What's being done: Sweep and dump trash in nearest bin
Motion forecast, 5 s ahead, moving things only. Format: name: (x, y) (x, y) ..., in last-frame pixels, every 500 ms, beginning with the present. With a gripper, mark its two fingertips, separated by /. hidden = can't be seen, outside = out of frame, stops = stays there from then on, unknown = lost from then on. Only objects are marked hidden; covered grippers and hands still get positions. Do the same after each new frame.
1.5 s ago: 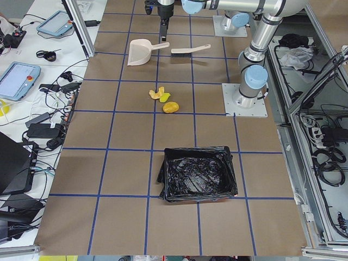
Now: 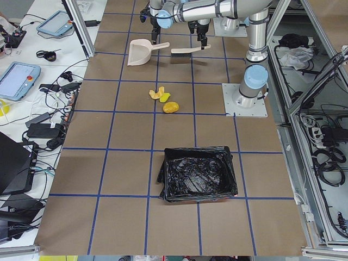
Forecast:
beige dustpan: (142, 52) (142, 52) (142, 52) (142, 52) (142, 49) (141, 45) (137, 42) (135, 49) (133, 57) (137, 73) (150, 98)
beige hand brush: (188, 51) (188, 51) (188, 52) (188, 53) (190, 50) (192, 44) (192, 38) (191, 38) (190, 38) (187, 40) (181, 44)
robot's left gripper: (155, 44)/(158, 35) (156, 48)/(160, 40) (158, 51)/(162, 43) (160, 51)/(163, 44) (163, 50)/(165, 45) (164, 50)/(165, 46) (159, 46)/(161, 43) (150, 53)/(153, 50) (149, 66)/(153, 63) (154, 100)/(159, 96) (157, 130)/(163, 129)
robot's right gripper: (201, 50)/(198, 42) (203, 52)/(200, 45) (203, 52)/(200, 47) (202, 51)/(201, 49) (205, 49)/(204, 46) (207, 44)/(207, 41) (206, 40)/(207, 38) (203, 41)/(203, 39) (201, 42)/(201, 39) (199, 43)/(200, 41) (194, 46)/(195, 43)

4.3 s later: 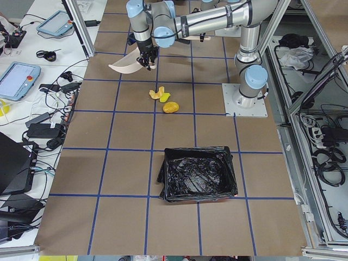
beige dustpan: (132, 62) (144, 87) (157, 113) (163, 125) stops
beige hand brush: (189, 38) (183, 42) (177, 46) (174, 53) (172, 62) (170, 72) (173, 78) (175, 85) (175, 90) (174, 93) (174, 97)
robot's left gripper: (151, 83)/(156, 80) (155, 120)/(161, 117) (159, 141)/(165, 140) (161, 149)/(167, 148) stops
robot's right gripper: (200, 43)/(201, 40) (196, 45)/(197, 42) (191, 48)/(192, 45) (185, 60)/(187, 58) (183, 75)/(185, 72) (183, 81)/(185, 79) (187, 86)/(189, 84) (187, 92)/(189, 90) (186, 96)/(188, 93) (185, 100)/(186, 97) (185, 106)/(184, 103)

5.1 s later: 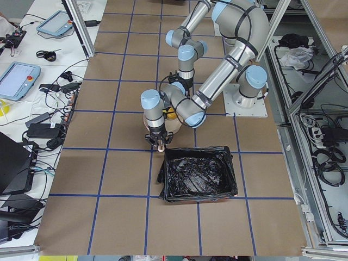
beige dustpan: (162, 123) (162, 123) (162, 123) (162, 122) (161, 120) (165, 123) (177, 136) (187, 152) (195, 172) (201, 188) (200, 183)
beige hand brush: (173, 97) (172, 101) (171, 97) (170, 78) (168, 60) (169, 47) (175, 48) (179, 49) (181, 51) stops
curved croissant piece: hidden hidden hidden hidden hidden (152, 118) (163, 130) (172, 145) (179, 165) (184, 181) (181, 174)
orange potato-shaped lump: (172, 113) (174, 117) (174, 118) (174, 116) (174, 114) (178, 116) (192, 127) (201, 134) hidden hidden hidden
robot's left gripper: (159, 149)/(165, 148) (159, 149)/(165, 148) (159, 149)/(165, 148) (159, 146)/(165, 146) (159, 143)/(165, 142) (162, 150)/(169, 149) (179, 171)/(187, 171) (200, 199)/(208, 198) (205, 214)/(214, 213) (206, 216)/(215, 215) (196, 200)/(206, 198)
robot's right gripper: (184, 107)/(183, 104) (183, 106)/(181, 104) (184, 101)/(183, 99) (176, 88)/(176, 85) (173, 61)/(173, 58) (184, 48)/(184, 46) (191, 50)/(191, 48) (195, 52)/(195, 49) stops

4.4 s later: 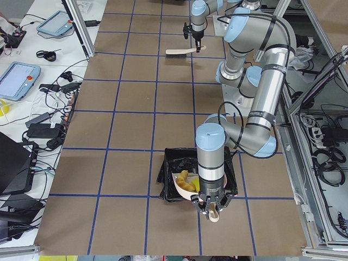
beige dustpan: (202, 189) (200, 184) (199, 179) (197, 174) (168, 146) (135, 111) (126, 88) (124, 66) (127, 50) (137, 48) (138, 48)
curved croissant piece: (184, 182) (181, 175) (178, 169) (175, 162) stops
yellow sponge piece: (197, 184) (195, 186) (193, 187) stops
robot's left gripper: (208, 218)/(217, 216) (196, 202)/(206, 200) (203, 193)/(213, 192) (201, 190)/(211, 188) (169, 158)/(179, 158) (149, 125)/(157, 124) (150, 100)/(155, 97) (151, 67)/(153, 63) (157, 52)/(158, 48) (162, 47)/(162, 44) (162, 46)/(162, 43)
robot's right gripper: (197, 53)/(197, 50) (197, 53)/(196, 50) (196, 54)/(196, 47) (193, 52)/(192, 45) (188, 49)/(187, 40) (187, 33)/(186, 24) (175, 10)/(174, 2) outside stops

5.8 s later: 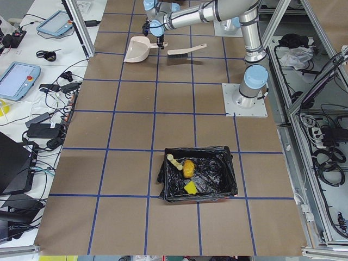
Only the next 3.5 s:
robot's left gripper: (163, 49)/(163, 46) (163, 50)/(163, 47) (163, 50)/(164, 42) (163, 45)/(163, 35) (160, 42)/(159, 32) (159, 41)/(160, 30) (168, 44)/(170, 32) (172, 45)/(174, 34)

